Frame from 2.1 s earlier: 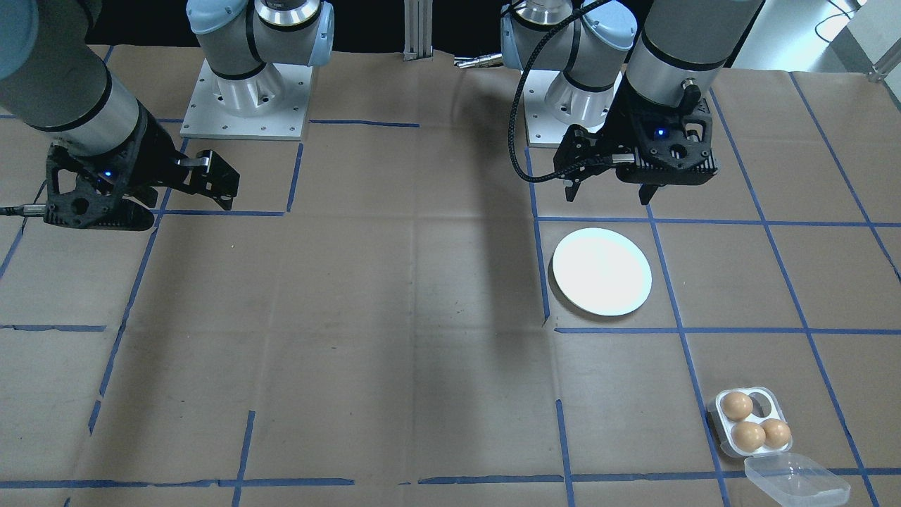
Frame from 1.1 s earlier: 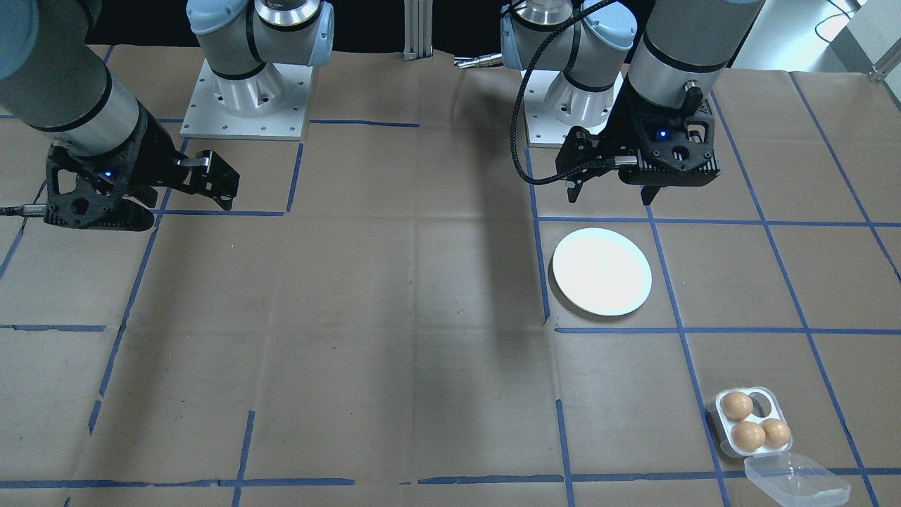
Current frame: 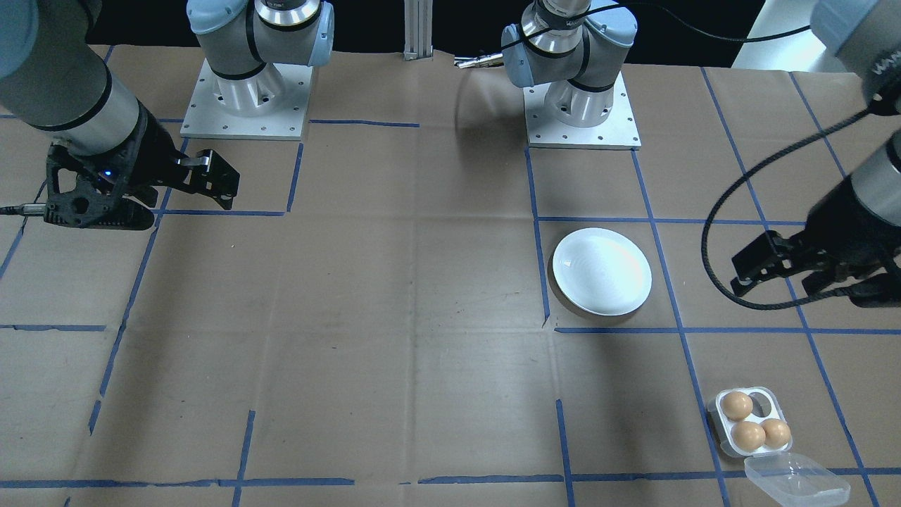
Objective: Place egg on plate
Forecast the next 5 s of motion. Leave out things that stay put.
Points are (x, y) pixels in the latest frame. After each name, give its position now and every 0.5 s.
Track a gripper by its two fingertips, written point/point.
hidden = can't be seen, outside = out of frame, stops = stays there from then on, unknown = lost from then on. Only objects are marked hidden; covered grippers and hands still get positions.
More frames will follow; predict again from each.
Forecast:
brown egg: (738, 406) (738, 406) (738, 406) (738, 406) (738, 406) (738, 406) (738, 406) (739, 406) (740, 407) (737, 388) (729, 345)
robot's left gripper: (804, 289)/(737, 290) (848, 348)/(782, 340) (814, 392)/(755, 384) (779, 408)/(726, 403) (769, 407)/(717, 405) (766, 405)/(713, 404) (762, 409)/(719, 408) (755, 410)/(723, 409) (744, 409)/(733, 409) (750, 406)/(744, 406) (772, 358)/(765, 358)

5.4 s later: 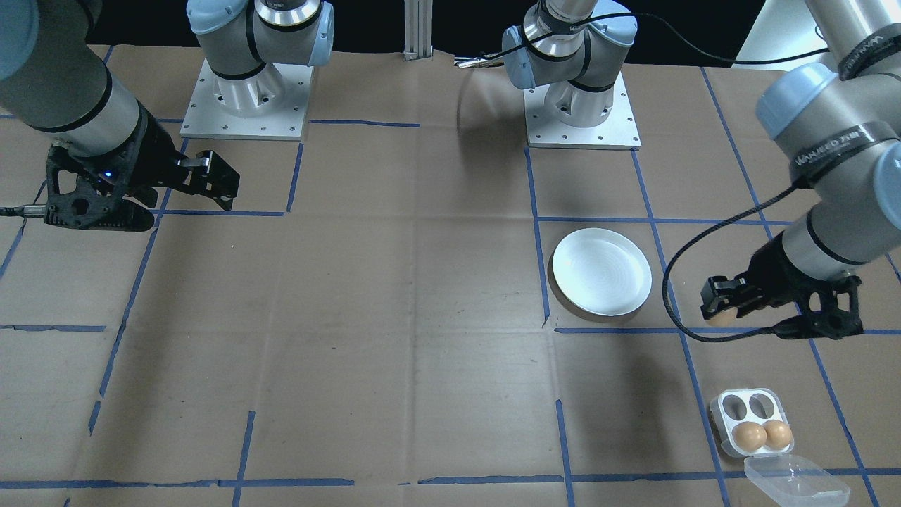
brown egg: (722, 311) (673, 291) (624, 270) (623, 281) (621, 293) (614, 301) stops
robot's left gripper: (720, 312)/(714, 312) (642, 260)/(637, 261) (636, 264)/(600, 266) (643, 266)/(597, 268) (668, 254)/(617, 257) (708, 274)/(652, 274) (771, 322)/(709, 308) (827, 390)/(764, 357) (828, 434)/(776, 386) (812, 443)/(768, 395) (802, 452)/(761, 406)

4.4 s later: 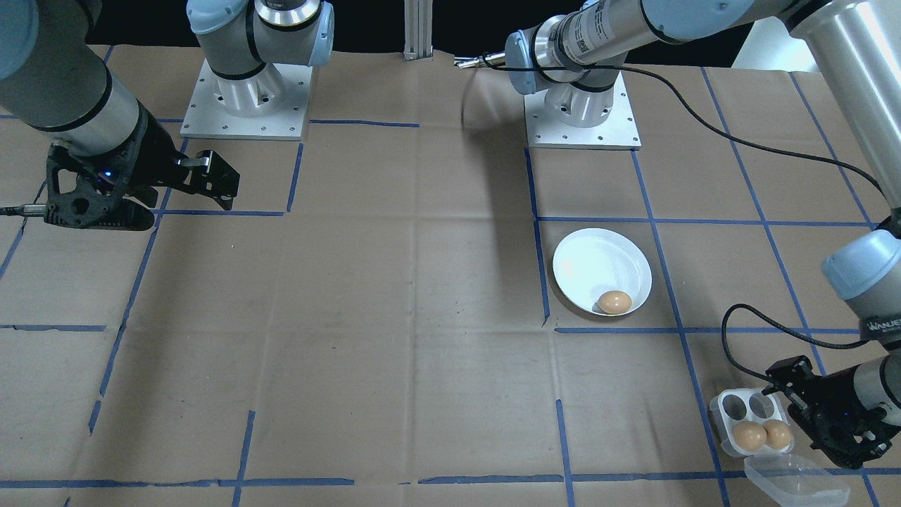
brown egg: (776, 432) (776, 432) (776, 432) (776, 433) (778, 434) (766, 414) (725, 343) (682, 277) (634, 263) (607, 262) (607, 277)
robot's left gripper: (815, 442)/(770, 393) (802, 451)/(761, 404) (796, 452)/(763, 415) (788, 446)/(766, 423) (786, 442)/(773, 428) (805, 434)/(790, 420) (787, 361)/(772, 352) (685, 274)/(673, 272) (618, 255)/(607, 254) (626, 258)/(580, 257) (638, 266)/(589, 266)

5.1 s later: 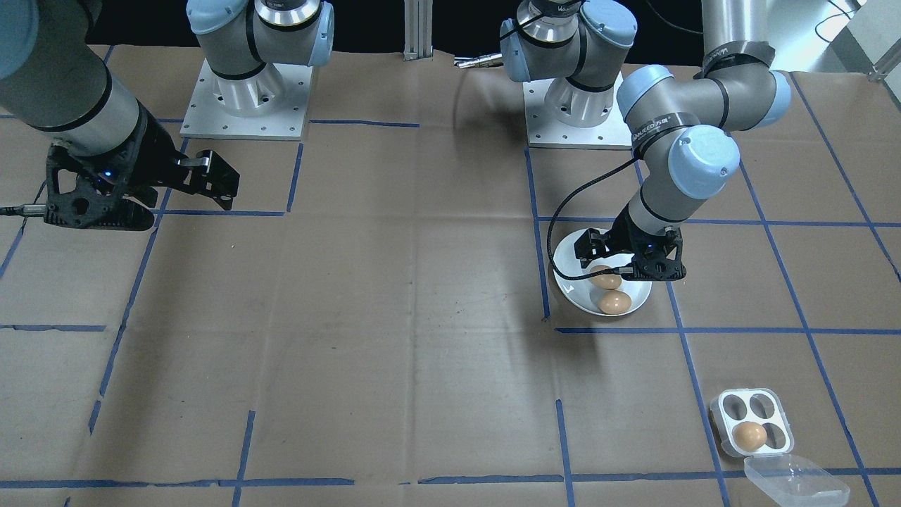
brown egg: (749, 435) (749, 435) (749, 435) (749, 435) (749, 435) (749, 435) (749, 435) (754, 435) (760, 434) (765, 409) (747, 358)
robot's left gripper: (645, 266)/(596, 266) (683, 259)/(628, 263) (735, 316)/(678, 322) (809, 411)/(752, 418) (792, 450)/(740, 454) (779, 442)/(732, 445) (770, 431)/(729, 434) (760, 434)/(735, 436) (756, 435)/(747, 435) (777, 416)/(769, 417) (735, 340)/(728, 341)

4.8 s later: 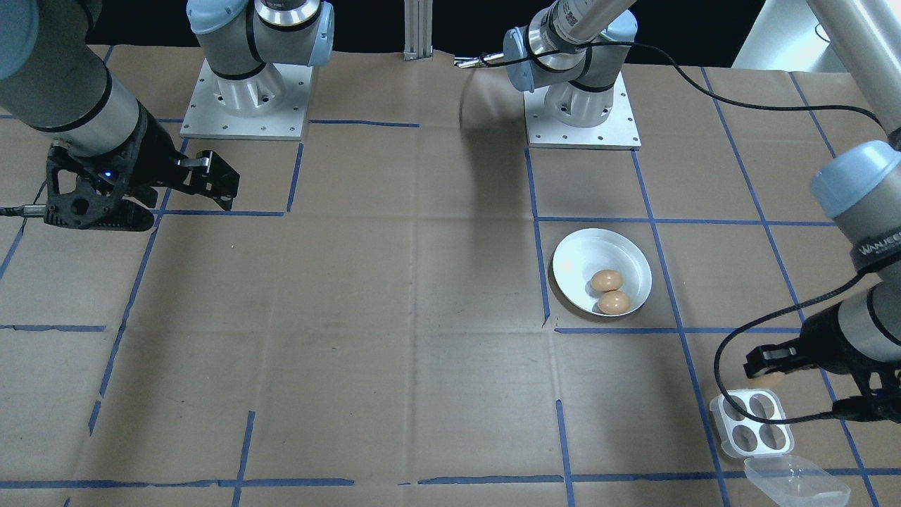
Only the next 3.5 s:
brown egg: (767, 372) (707, 330) (648, 289) (633, 283) stops
robot's left gripper: (764, 370)/(757, 370) (675, 286)/(668, 287) (651, 278)/(627, 281) (669, 272)/(622, 279) (697, 256)/(646, 266) (685, 241)/(628, 251) (635, 207)/(572, 214) (630, 189)/(565, 188)

